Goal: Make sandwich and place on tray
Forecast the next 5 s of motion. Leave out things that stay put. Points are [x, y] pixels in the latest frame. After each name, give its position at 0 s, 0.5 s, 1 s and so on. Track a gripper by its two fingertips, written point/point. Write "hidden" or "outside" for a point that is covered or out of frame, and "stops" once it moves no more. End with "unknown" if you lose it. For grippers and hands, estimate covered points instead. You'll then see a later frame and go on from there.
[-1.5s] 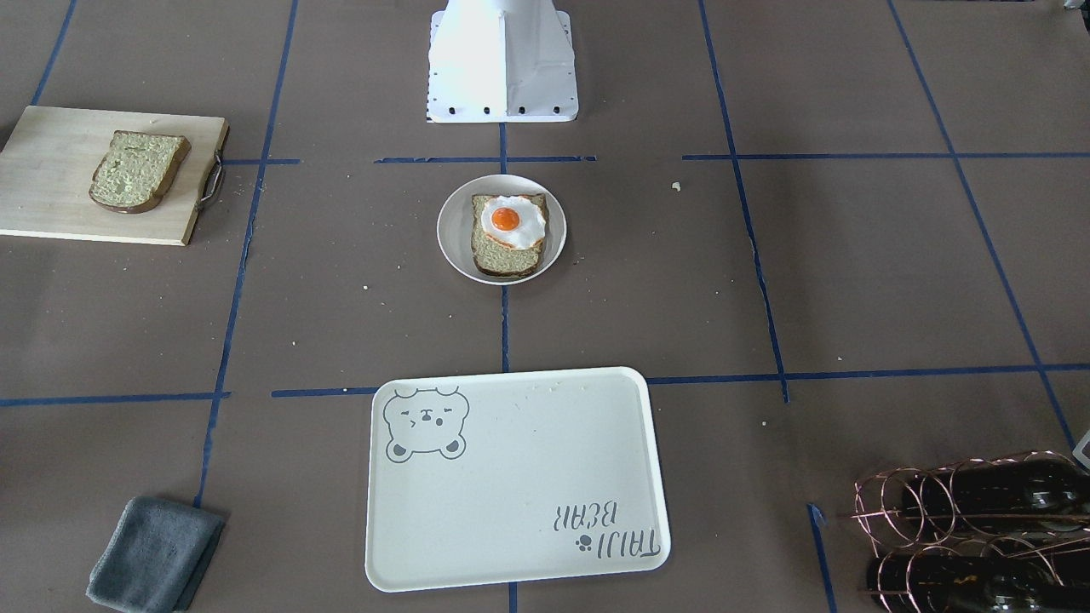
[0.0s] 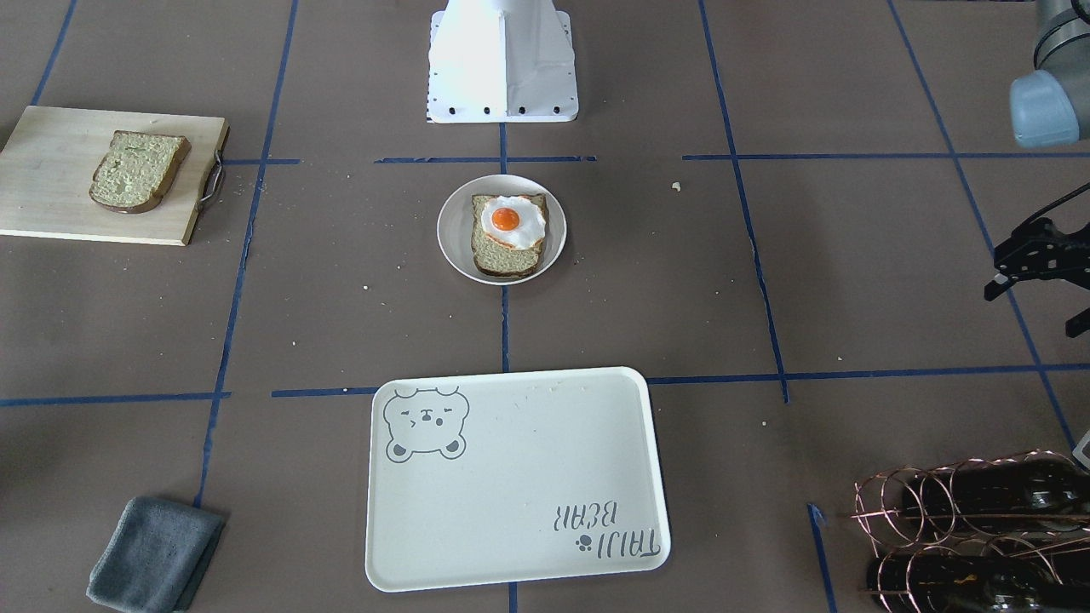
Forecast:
robot's left gripper: [1067, 327]/[992, 294] [947, 330]/[881, 303] [864, 316]/[804, 297] [814, 302]/[756, 286] stops
robot's right gripper: outside outside [39, 213]/outside [62, 168]/[9, 169] [110, 166]/[57, 164] [119, 163]/[69, 160] [112, 165]/[75, 162] [116, 164]/[82, 162] [118, 163]/[88, 162] [109, 163]/[103, 162] [113, 161]/[109, 161]

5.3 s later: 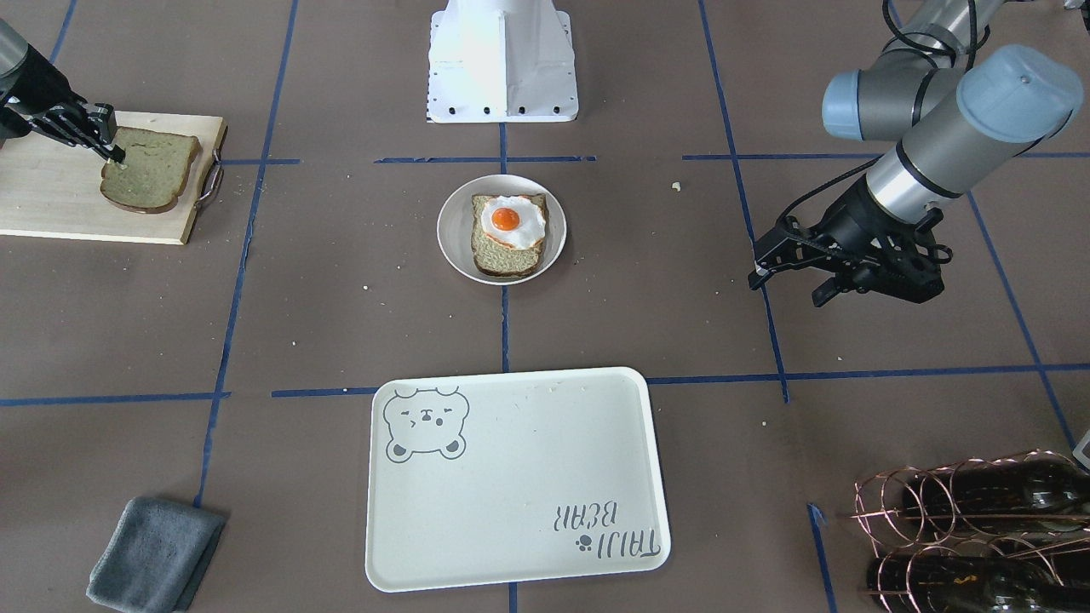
plain bread slice: [150, 169] [155, 166] [222, 203] [384, 218] [497, 210] [512, 222] stops
robot's left gripper: [809, 301]/[751, 285] [809, 302]/[750, 286] [808, 305]/[750, 289] [807, 305]/[750, 289] [805, 305]/[748, 289] [805, 305]/[748, 290] [804, 306]/[748, 291] [776, 303]/[719, 286] [678, 276]/[623, 266] [605, 244]/[564, 238] [574, 229]/[550, 225]
robot's right gripper: [115, 161]/[111, 161] [111, 153]/[108, 155] [185, 200]/[182, 201] [360, 213]/[356, 214] [467, 205]/[463, 206] [483, 219]/[479, 220] [485, 221]/[474, 223] [492, 227]/[439, 237] [440, 251]/[380, 257] [355, 277]/[290, 286] [283, 294]/[216, 305]

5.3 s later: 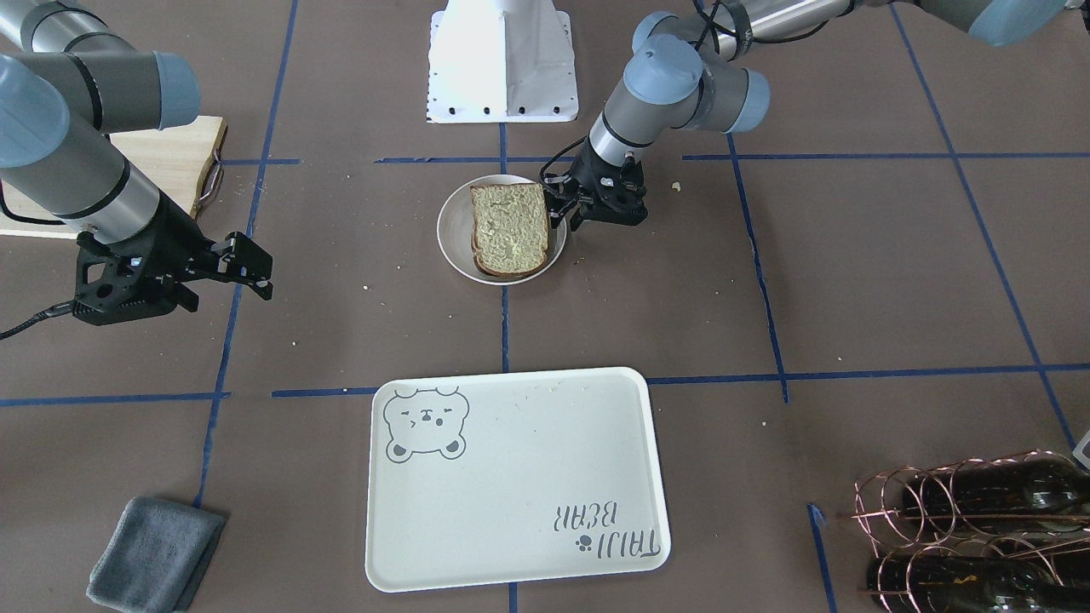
plain bread slice: [509, 228] [508, 228] [504, 227] [493, 222] [503, 285] [515, 355] [526, 422] [528, 450] [526, 456] [525, 461] [523, 466]
round white plate: [501, 228] [500, 228] [496, 227] [485, 223] [494, 289] [506, 361] [516, 429] [516, 459] [515, 463] stops
robot's left gripper: [567, 228]/[550, 226] [561, 232]/[548, 231] [552, 227]/[549, 227] [544, 224]/[541, 223] [552, 252]/[549, 252] [558, 318]/[556, 319] [565, 382]/[563, 383] [562, 409]/[561, 411] [568, 409]/[559, 417] [615, 403]/[580, 425] [692, 357]/[647, 372]
robot's right gripper: [264, 297]/[196, 309] [250, 295]/[182, 306] [205, 301]/[134, 315] [106, 308]/[26, 325] outside outside outside outside stops

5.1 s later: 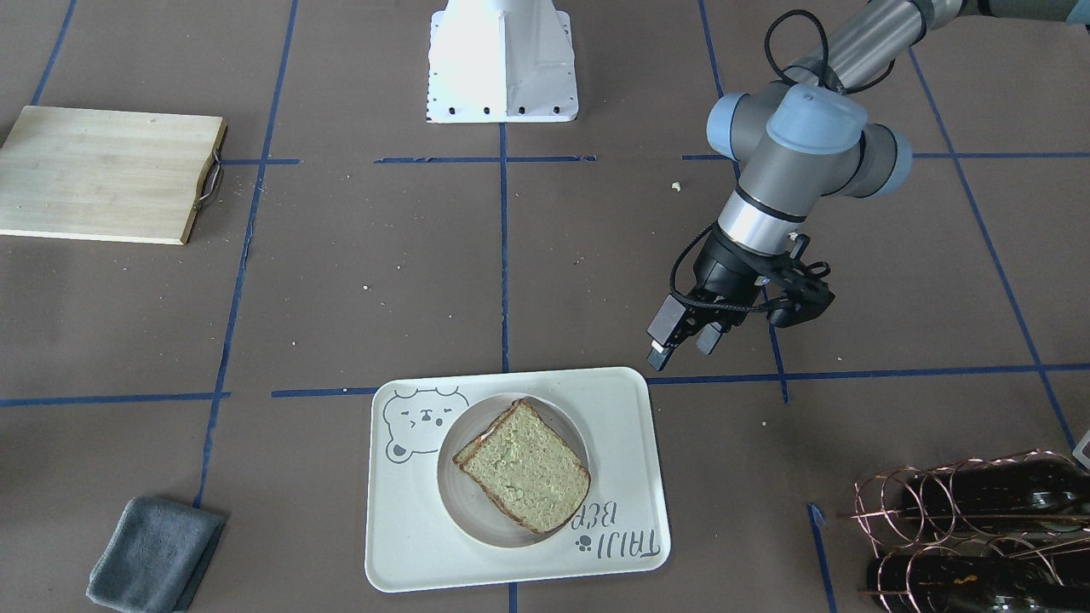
robot's left gripper: [699, 354]/[654, 368] [770, 348]/[727, 360] [927, 343]/[860, 340] [1073, 333]/[988, 320] outside outside outside outside outside stops

